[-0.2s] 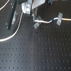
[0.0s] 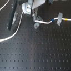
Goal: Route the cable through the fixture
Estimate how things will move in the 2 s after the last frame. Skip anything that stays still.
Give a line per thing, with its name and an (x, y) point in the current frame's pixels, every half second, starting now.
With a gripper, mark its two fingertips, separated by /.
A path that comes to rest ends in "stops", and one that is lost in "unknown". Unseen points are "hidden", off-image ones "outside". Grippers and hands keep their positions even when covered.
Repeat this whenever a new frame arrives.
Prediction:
white cable: (31, 17) (31, 13) (34, 13) (32, 12) (31, 12)
robot gripper: (34, 21)/(36, 21) (35, 17)/(37, 16) (39, 18)/(41, 17) (37, 17)/(39, 16) (36, 16)/(38, 15)

